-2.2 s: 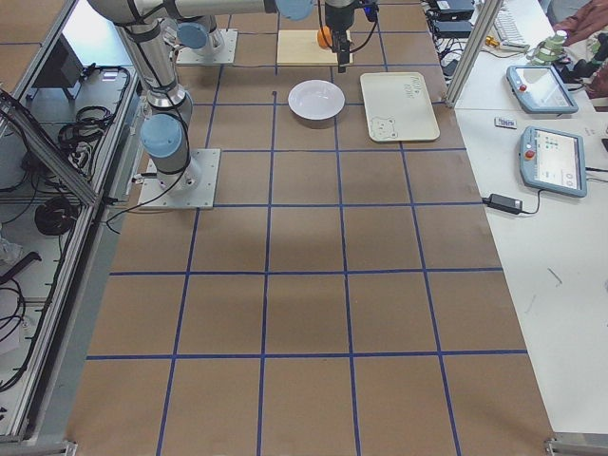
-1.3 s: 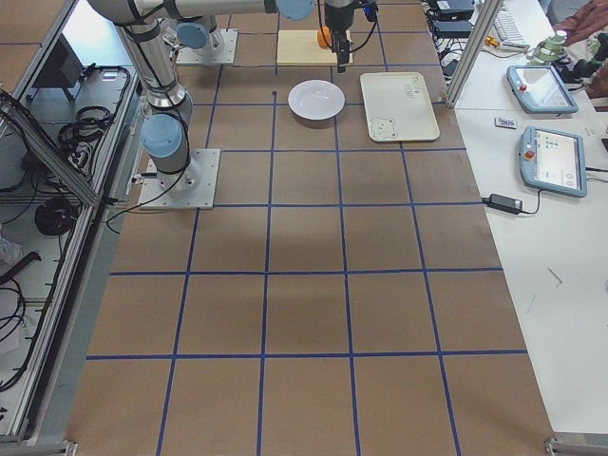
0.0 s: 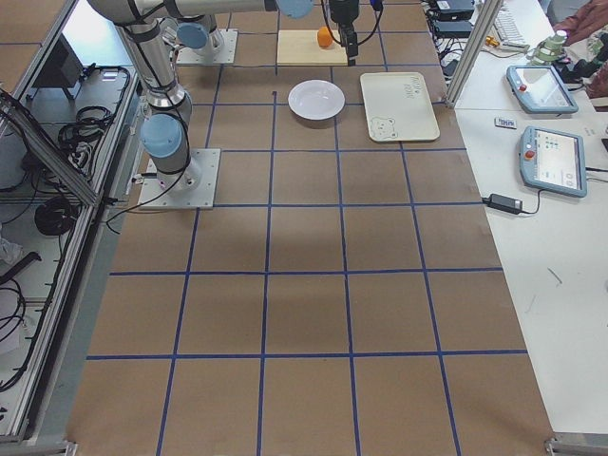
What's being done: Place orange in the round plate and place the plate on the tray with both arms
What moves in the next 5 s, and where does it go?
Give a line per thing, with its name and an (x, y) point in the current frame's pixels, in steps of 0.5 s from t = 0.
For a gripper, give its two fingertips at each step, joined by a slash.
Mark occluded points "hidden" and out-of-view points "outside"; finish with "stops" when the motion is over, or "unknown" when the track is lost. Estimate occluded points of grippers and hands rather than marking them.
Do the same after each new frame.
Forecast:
orange: (325, 37) (325, 37) (325, 37) (325, 37) (325, 37) (327, 35) (331, 34) (326, 55) (318, 85) (317, 90) (317, 96)
left gripper: outside outside outside outside (327, 42)/(326, 33) (329, 40)/(328, 31) (333, 38)/(332, 29) (328, 60)/(325, 51) (322, 89)/(314, 81) outside outside
right gripper: (351, 66)/(350, 57) (344, 56)/(342, 48) (342, 49)/(340, 41) (344, 43)/(343, 36) (347, 37)/(345, 30) (351, 35)/(349, 28) (355, 35)/(354, 29) (355, 40)/(354, 33) (355, 49)/(354, 41) (356, 67)/(355, 60) (357, 86)/(355, 78)

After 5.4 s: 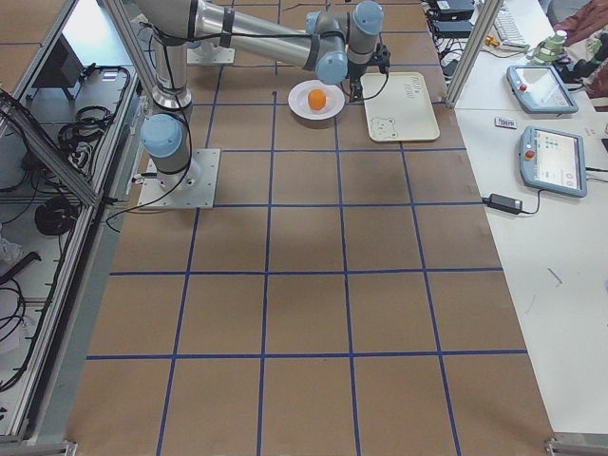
white round plate: (316, 100) (316, 100) (316, 100) (316, 100) (316, 100) (317, 98) (334, 90) (354, 85) (373, 91) (392, 98) (400, 103)
right gripper: (358, 101)/(356, 93) (341, 114)/(340, 105) (323, 127)/(323, 117) (315, 133)/(315, 121) (313, 128)/(313, 120) (313, 123)/(313, 117) (326, 117)/(326, 111) (345, 113)/(345, 108) (367, 118)/(367, 112) (389, 123)/(389, 117) (401, 128)/(401, 120)

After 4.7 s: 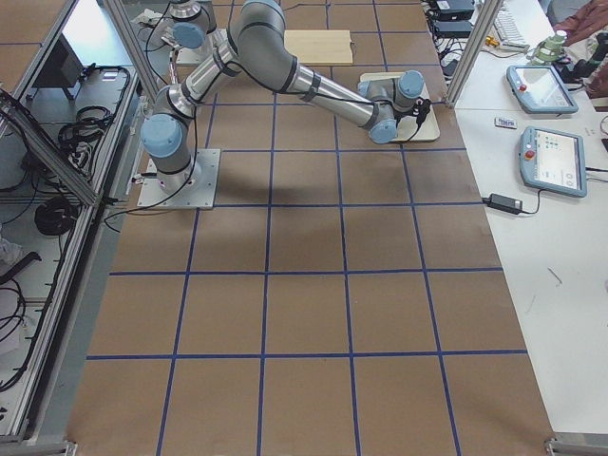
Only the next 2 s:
right gripper: (396, 124)/(396, 119) (402, 128)/(402, 119) (407, 128)/(407, 118) (392, 99)/(391, 90) (375, 69)/(373, 60)

